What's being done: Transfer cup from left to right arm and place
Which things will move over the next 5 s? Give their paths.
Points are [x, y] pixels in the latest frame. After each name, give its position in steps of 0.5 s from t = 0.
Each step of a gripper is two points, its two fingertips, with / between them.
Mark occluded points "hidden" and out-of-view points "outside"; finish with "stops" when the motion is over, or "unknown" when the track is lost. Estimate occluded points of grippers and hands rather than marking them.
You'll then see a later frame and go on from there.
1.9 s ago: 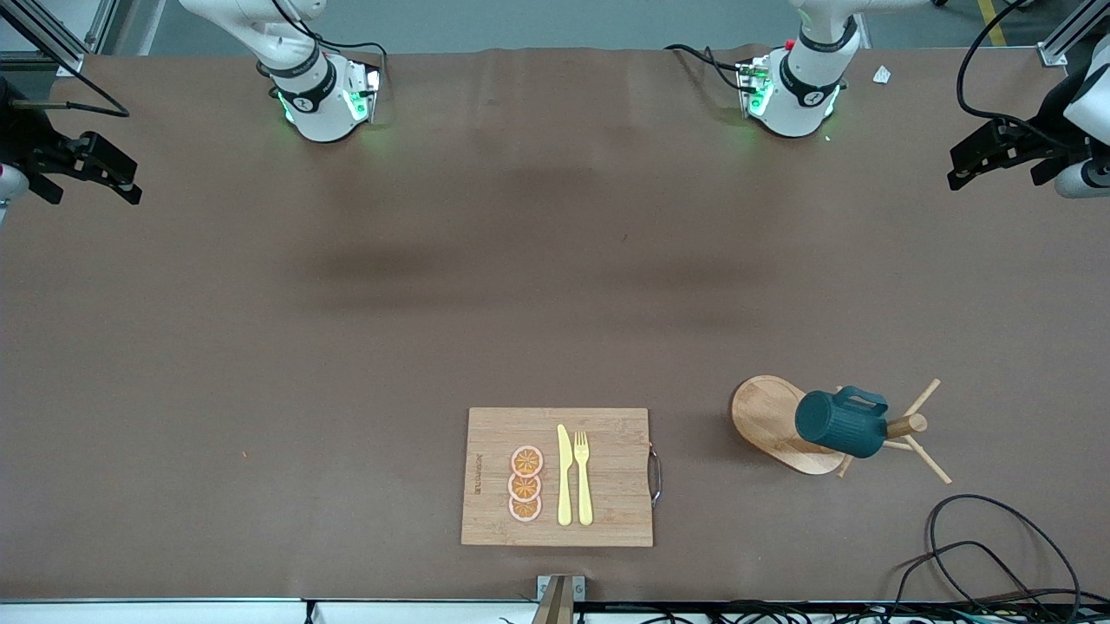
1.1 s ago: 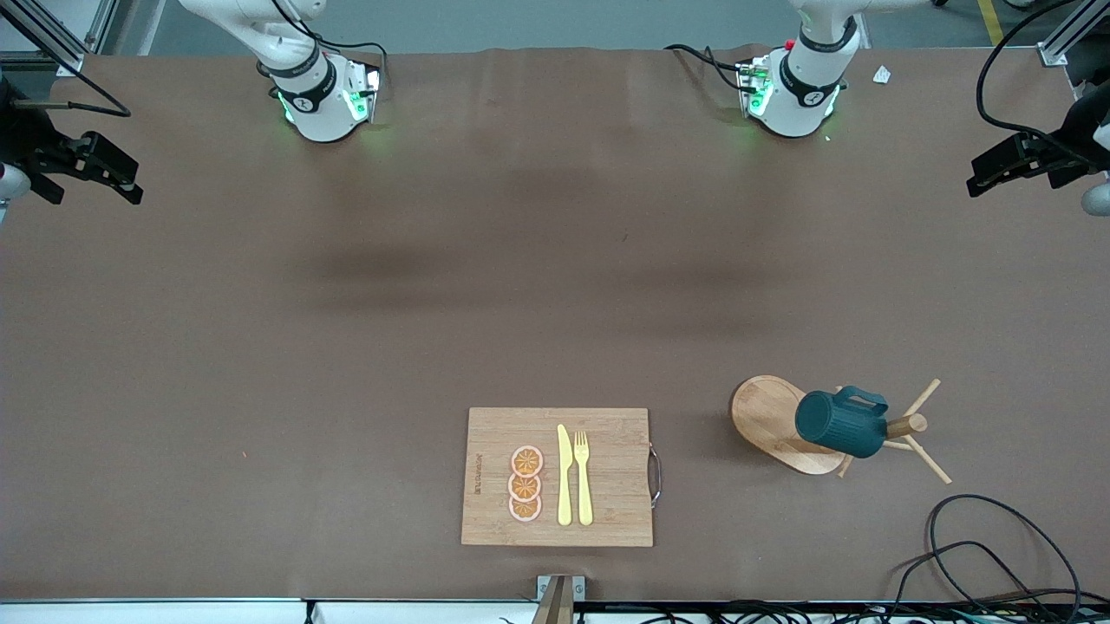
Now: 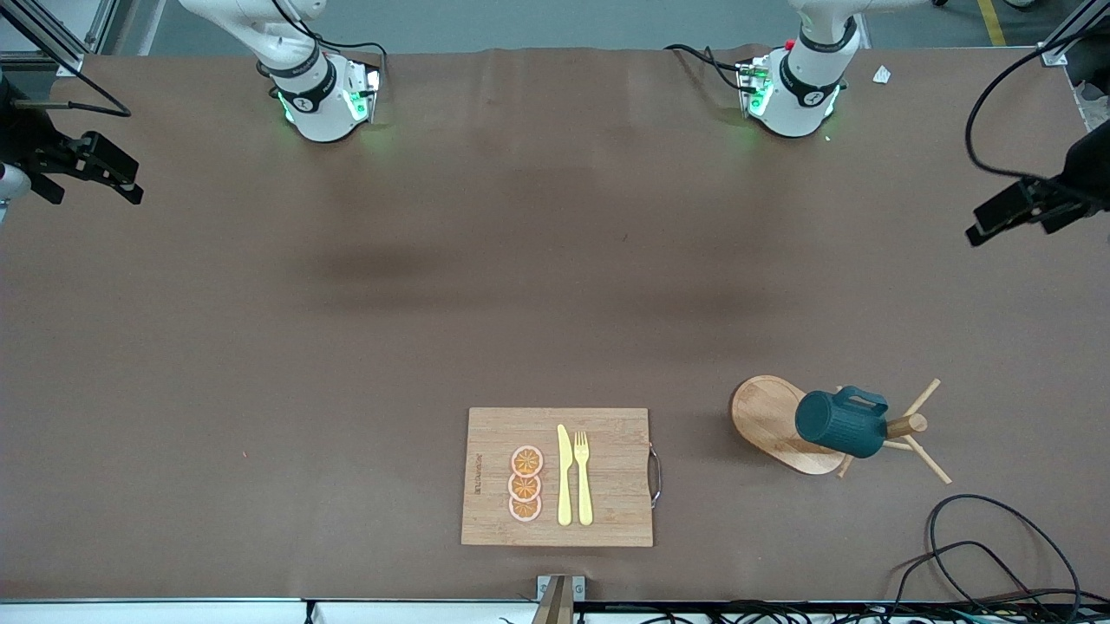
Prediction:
robot's left gripper: [972, 241]/[1040, 229] [927, 306]/[963, 270] [906, 328]/[928, 284] [888, 354]/[897, 305] [879, 390]/[875, 338] [868, 416]/[861, 363] [858, 431]/[847, 377] [854, 434]/[844, 380] [847, 436]/[838, 382] [839, 439]/[831, 385] [834, 439]/[826, 388]

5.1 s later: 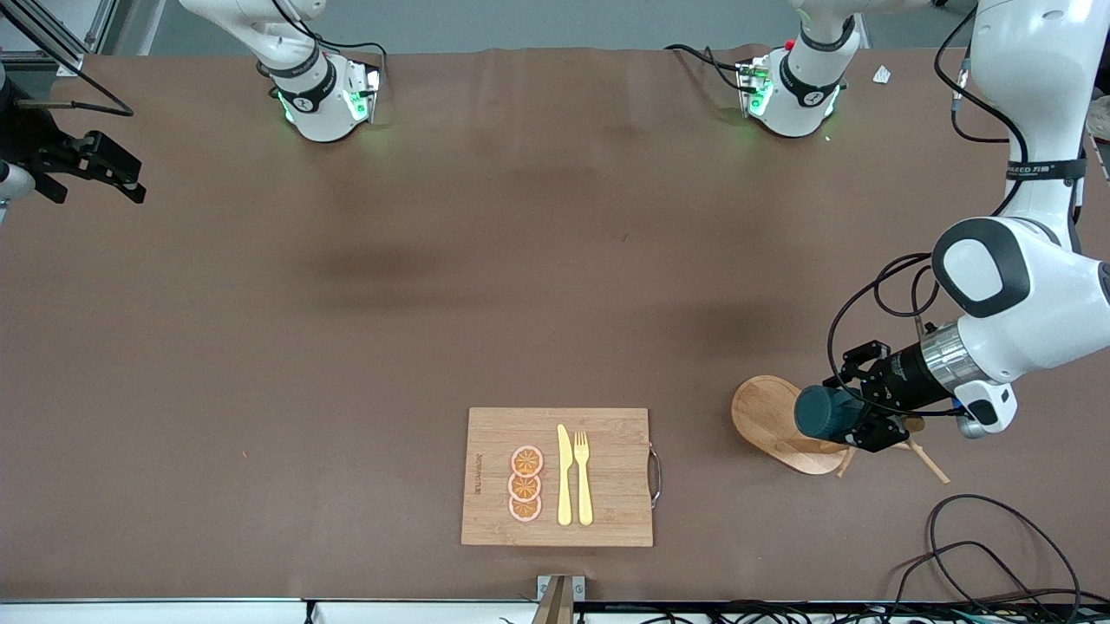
dark teal mug: [839, 419] [831, 418] [788, 401] [705, 381] [622, 361] [566, 333] [526, 312] [525, 307] stops
robot's left gripper: [834, 440]/[827, 389] [827, 441]/[820, 395] [779, 422]/[781, 374] [664, 380]/[690, 343] [588, 357]/[625, 332] [539, 332]/[579, 315] [505, 313]/[544, 304] [508, 313]/[545, 306] [506, 293]/[549, 282] [499, 265]/[539, 249] [506, 230]/[545, 207]
robot's right gripper: [67, 197]/[140, 197] [66, 197]/[139, 197] [67, 197]/[140, 197] [77, 196]/[150, 195] [79, 195]/[152, 194] [81, 195]/[153, 194] [81, 195]/[154, 194] [81, 195]/[154, 193] [81, 195]/[154, 193] [86, 194]/[159, 192] [91, 194]/[164, 191]

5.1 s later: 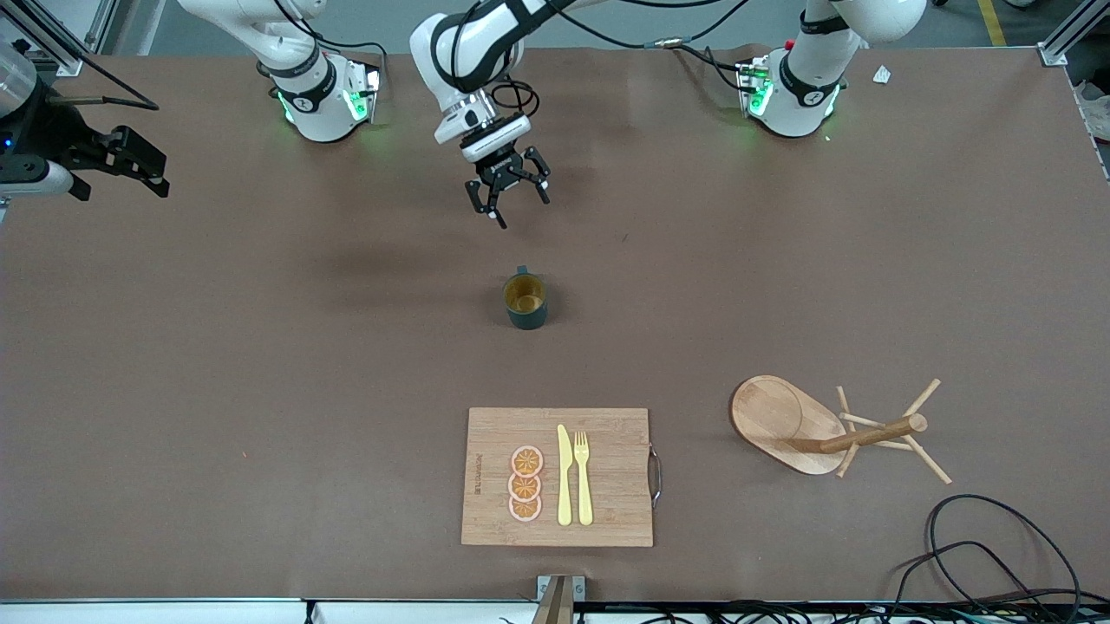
robot's left gripper: [506, 227]/[545, 204] [516, 213]/[560, 184] [618, 277]/[665, 238] [748, 309]/[801, 267] [830, 300]/[884, 263] [835, 285]/[895, 254] [877, 278]/[946, 259] [920, 238]/[994, 228] [925, 219]/[998, 211] stops
robot's right gripper: [91, 194]/[164, 191] [127, 190]/[198, 191] [202, 188]/[265, 198] [346, 239]/[405, 248] [416, 271]/[469, 275] [447, 290]/[498, 291] [466, 296]/[516, 295] [474, 299]/[521, 296] [476, 299]/[519, 298] [485, 302]/[511, 302] [497, 304]/[508, 304]

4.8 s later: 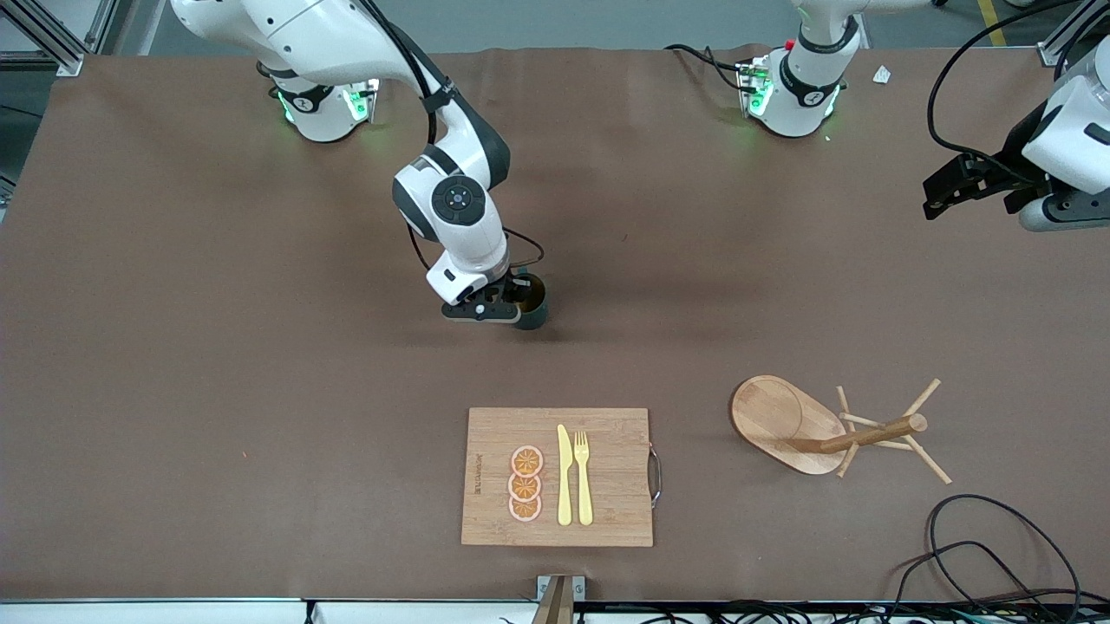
dark teal mug: [525, 300] [525, 303] [495, 309] [437, 316] [374, 311] [287, 320] [260, 321] stops
robot's left gripper: [929, 214]/[1004, 208] [931, 213]/[1006, 207] [932, 213]/[1006, 207] [940, 208]/[1016, 202] [947, 207]/[1023, 200] stops
robot's right gripper: [490, 304]/[510, 304] [504, 302]/[508, 302] [475, 313]/[477, 313] [416, 330]/[418, 329] [355, 322]/[357, 321] [267, 336]/[268, 334] [243, 338]/[244, 336] [246, 340]/[247, 337] [237, 352]/[245, 330] [199, 364]/[222, 319] [109, 334]/[157, 298]

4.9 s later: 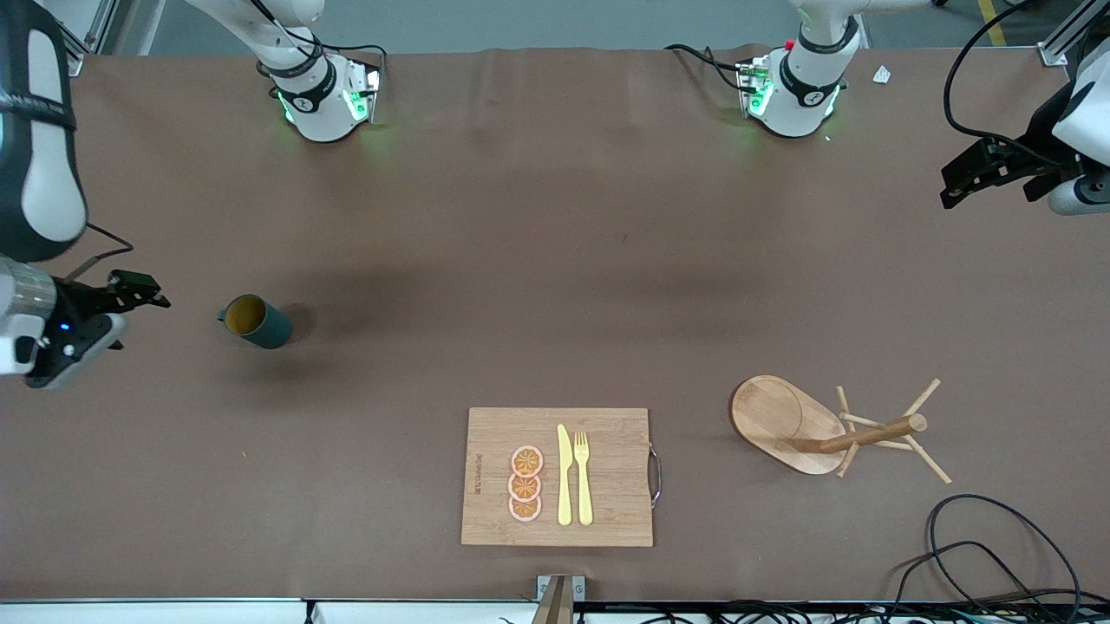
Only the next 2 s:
robot's left gripper: [947, 203]/[1023, 196] [947, 203]/[1024, 196] [948, 203]/[1024, 196] [943, 192]/[1019, 185] [929, 188]/[1007, 184]
robot's right gripper: [121, 342]/[165, 303] [87, 286]/[146, 264] [43, 283]/[110, 265] [39, 274]/[106, 255] [24, 269]/[94, 261]

